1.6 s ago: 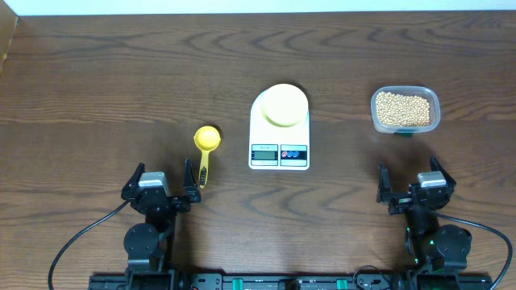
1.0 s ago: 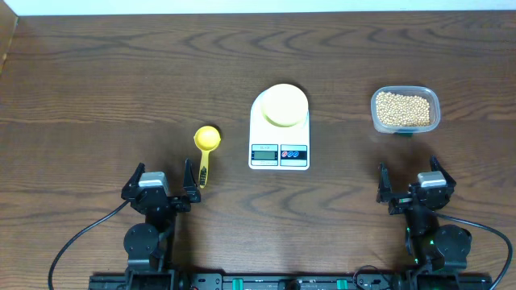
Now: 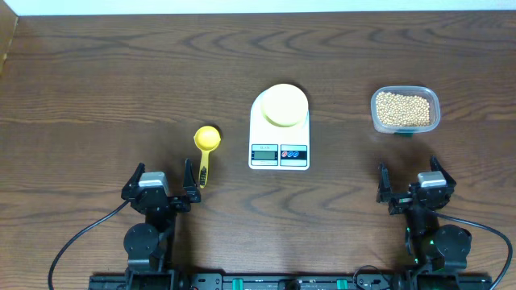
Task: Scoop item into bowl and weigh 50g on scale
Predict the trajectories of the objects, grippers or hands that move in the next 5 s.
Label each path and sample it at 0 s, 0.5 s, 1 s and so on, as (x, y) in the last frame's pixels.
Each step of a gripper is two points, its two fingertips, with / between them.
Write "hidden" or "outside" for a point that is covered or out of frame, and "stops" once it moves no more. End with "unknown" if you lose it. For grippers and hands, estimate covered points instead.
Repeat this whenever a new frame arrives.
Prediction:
yellow measuring scoop: (206, 150) (206, 150) (206, 150) (206, 150) (206, 150) (206, 150) (207, 150) (209, 150) (210, 144) (207, 127) (198, 103)
robot's left gripper: (145, 163)/(188, 162) (145, 160)/(189, 160) (153, 158)/(198, 163) (174, 146)/(213, 144) (188, 167)/(221, 160) (194, 163)/(218, 160) (205, 162)/(219, 161) (212, 162)/(216, 162) (221, 161)/(222, 161) (217, 133)/(217, 132) (213, 114)/(214, 114)

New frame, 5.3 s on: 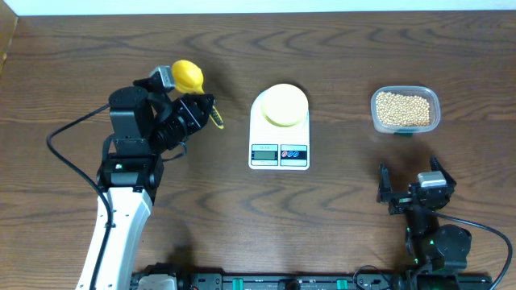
yellow measuring scoop: (193, 87) (189, 85) (184, 83) (205, 77) (256, 66) (275, 55) (281, 47) (288, 44) (299, 49) (300, 49) (304, 52)
robot's left gripper: (211, 95)/(212, 95) (200, 87)/(201, 86) (197, 87)/(198, 86) (222, 91)/(223, 91) (274, 80)/(274, 80) (291, 67)/(292, 67) (297, 52)/(298, 52) (312, 55)/(312, 55) (322, 61)/(322, 61) (322, 61)/(322, 61) (327, 65)/(327, 65)
robot's right gripper: (382, 164)/(428, 158) (382, 164)/(428, 158) (382, 164)/(428, 158) (382, 158)/(432, 148) (368, 165)/(414, 139) (379, 136)/(414, 115) (376, 78)/(385, 80) (345, 72)/(341, 84) (326, 81)/(323, 88) stops

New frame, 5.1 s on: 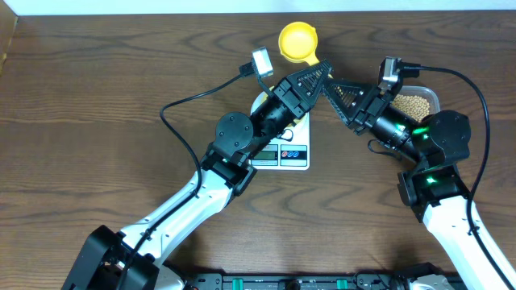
yellow measuring scoop: (306, 52) (304, 53) (322, 41) (383, 51) (410, 68) (425, 72) (425, 70) (425, 68) stops
robot's left gripper: (327, 65)/(327, 65) (325, 63)/(326, 63) (320, 66)/(334, 65) (277, 99)/(312, 98) (254, 136)/(287, 141) (241, 150)/(272, 155) (251, 149)/(281, 155) (255, 150)/(285, 156) (256, 151)/(287, 156) (254, 153)/(282, 158) (254, 145)/(282, 149)
robot's right gripper: (325, 83)/(324, 86) (326, 83)/(326, 83) (338, 72)/(338, 72) (388, 71)/(388, 71) (412, 85)/(412, 85) (423, 88)/(423, 88) (424, 86)/(424, 86) (424, 85)/(424, 85) stops

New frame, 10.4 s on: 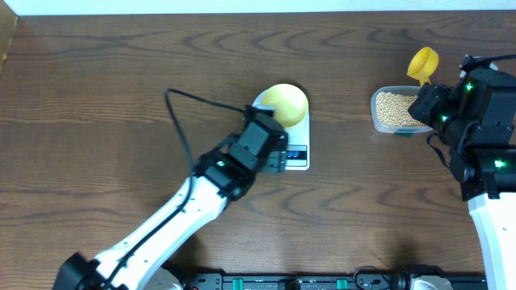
yellow measuring scoop: (425, 73) (431, 77) (437, 80) (442, 81) (443, 72) (445, 63) (446, 60) (443, 62) (440, 61) stops
robot's left gripper: (252, 140)/(283, 145) (210, 147)/(242, 146) (200, 144)/(232, 142) (199, 144)/(232, 142) (199, 144)/(232, 142) (200, 144)/(232, 141) (233, 137)/(270, 137) (246, 149)/(283, 153) (243, 145)/(280, 150) (247, 144)/(283, 148) (248, 148)/(284, 152)
robot's right gripper: (424, 89)/(424, 89) (431, 97)/(431, 97) (440, 89)/(440, 89) (435, 93)/(435, 93) (434, 89)/(434, 89) (438, 73)/(438, 73) (438, 72)/(438, 72) (436, 74)/(436, 74) stops

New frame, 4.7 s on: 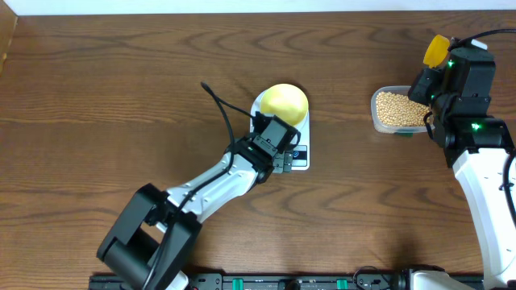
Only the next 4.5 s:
yellow measuring scoop: (439, 61) (439, 61) (439, 61) (438, 63) (438, 64) (437, 65) (436, 70) stops
robot's left gripper: (247, 149)/(283, 154) (248, 148)/(284, 152) (249, 148)/(284, 153) (249, 149)/(284, 154) (248, 149)/(283, 154) (255, 137)/(292, 141) (224, 140)/(263, 150) (201, 145)/(240, 140) (198, 144)/(235, 135) (198, 144)/(235, 135)
robot's right gripper: (432, 74)/(432, 74) (432, 74)/(432, 74) (432, 74)/(432, 74) (431, 75)/(431, 75) (431, 75)/(431, 75) (431, 77)/(431, 77) (429, 82)/(429, 82) stops

